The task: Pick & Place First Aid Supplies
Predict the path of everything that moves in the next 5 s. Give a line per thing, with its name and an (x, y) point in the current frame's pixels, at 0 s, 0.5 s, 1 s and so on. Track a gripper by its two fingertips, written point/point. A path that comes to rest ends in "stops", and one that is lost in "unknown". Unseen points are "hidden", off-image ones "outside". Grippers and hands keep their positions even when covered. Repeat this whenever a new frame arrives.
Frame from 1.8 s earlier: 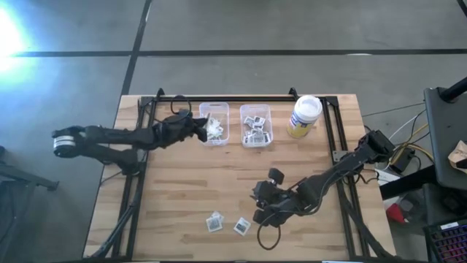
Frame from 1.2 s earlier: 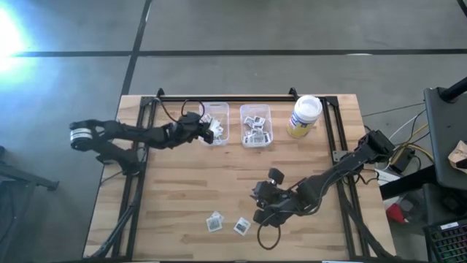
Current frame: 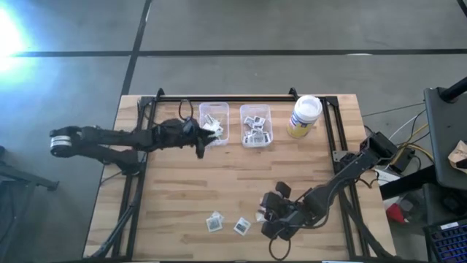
robot's left gripper: (214, 132)/(217, 136) (215, 165)/(215, 171) (210, 184)/(209, 190) stops
robot's right gripper: (259, 211)/(261, 206) (273, 210)/(277, 203) (293, 215)/(296, 210) (313, 223)/(315, 218) (322, 218)/(323, 210) (317, 219)/(318, 213) (316, 215)/(316, 211) (313, 211)/(314, 208) (313, 208)/(313, 208) (311, 216)/(311, 216) (308, 212)/(308, 212)

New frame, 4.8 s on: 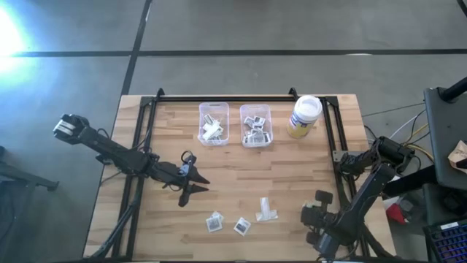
wrapped adhesive bandage: hidden hidden hidden hidden hidden (260, 203) (253, 204) (249, 203) (249, 203) (247, 202) (233, 175)
robot's left gripper: (209, 184)/(209, 189) (209, 184)/(208, 190) (208, 183)/(208, 190) (210, 180)/(209, 192) (220, 183)/(218, 196) (234, 188)/(232, 201) (244, 193)/(242, 206) (249, 197)/(246, 210) (248, 203)/(248, 204) (247, 203)/(247, 203) (232, 181)/(232, 181)
robot's right gripper: (308, 213)/(308, 213) (306, 209)/(306, 209) (304, 207)/(304, 207) (294, 201)/(294, 201) (276, 198)/(276, 198) (259, 202)/(259, 202) (253, 205)/(253, 205) (250, 203)/(250, 203) (250, 203)/(250, 203) (250, 204)/(251, 200) (257, 201)/(259, 194)

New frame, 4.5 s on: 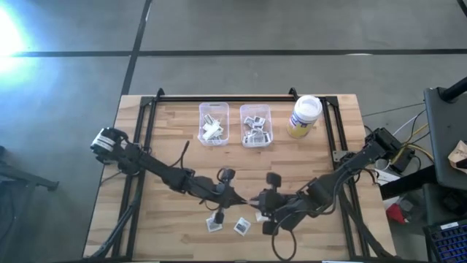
wrapped adhesive bandage: (247, 202) (233, 175) (219, 147) (211, 129) (210, 127) (207, 127) stops
robot's left gripper: (247, 203)/(247, 203) (232, 181)/(232, 181) (213, 140)/(213, 140) (204, 118)/(204, 118) (208, 123)/(208, 123) (208, 123)/(209, 123) (209, 116)/(213, 120) (211, 134)/(213, 139) (210, 172)/(209, 178) (209, 203)/(208, 209) (213, 222)/(211, 228)
robot's right gripper: (250, 204)/(251, 200) (257, 201)/(259, 194) (258, 202)/(259, 196) (259, 201)/(260, 196) (258, 202)/(258, 199) (259, 208)/(260, 204) (260, 209)/(261, 206) (261, 210)/(261, 206) (265, 216)/(265, 213) stops

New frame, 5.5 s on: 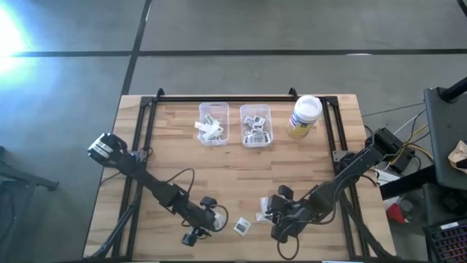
square wipe packet: (214, 224) (215, 221) (218, 209) (222, 198) (225, 189) stops
square wipe packet: (216, 218) (217, 216) (220, 204) (224, 193) (226, 183) stops
robot's left gripper: (214, 231)/(211, 236) (214, 220)/(212, 226) (224, 196)/(223, 202) (229, 185)/(229, 191) (220, 185)/(219, 191) stops
robot's right gripper: (265, 217)/(266, 214) (265, 217)/(266, 214) (265, 217)/(266, 214) (265, 217)/(266, 214) (262, 218)/(263, 214) (251, 206)/(253, 203) (245, 188)/(247, 185) (243, 182)/(246, 179) (234, 170)/(237, 166) (238, 177)/(242, 174) (233, 187)/(237, 183)

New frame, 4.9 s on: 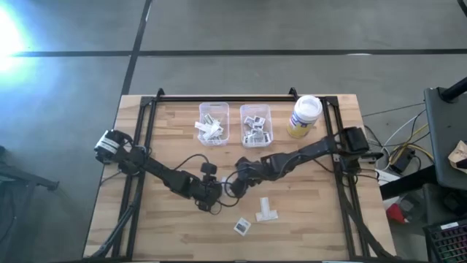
square wipe packet: (225, 188) (226, 188) (226, 188) (226, 188) (227, 187) (228, 186) (228, 186) (232, 186) (240, 175) (250, 150) (257, 129)
robot's right gripper: (235, 185)/(238, 182) (230, 187)/(233, 184) (231, 188)/(234, 185) (230, 189)/(234, 186) (231, 194)/(234, 191) (226, 194)/(229, 191) (228, 192)/(230, 190) (233, 194)/(233, 194) (245, 182)/(245, 182) (252, 155)/(252, 155) (263, 126)/(263, 126)

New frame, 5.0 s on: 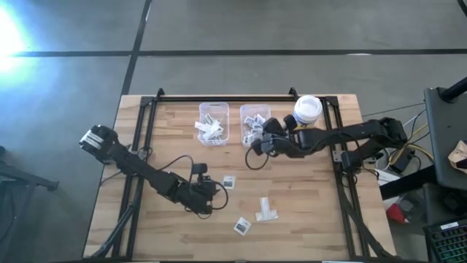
robot's right gripper: (263, 126)/(263, 126) (264, 131)/(264, 131) (264, 131)/(264, 131) (262, 130)/(264, 129) (258, 144)/(260, 143) (254, 168)/(255, 166) (255, 181)/(257, 179) (243, 181)/(244, 179) (238, 178)/(239, 176) (235, 176)/(238, 173) (233, 177)/(236, 174)

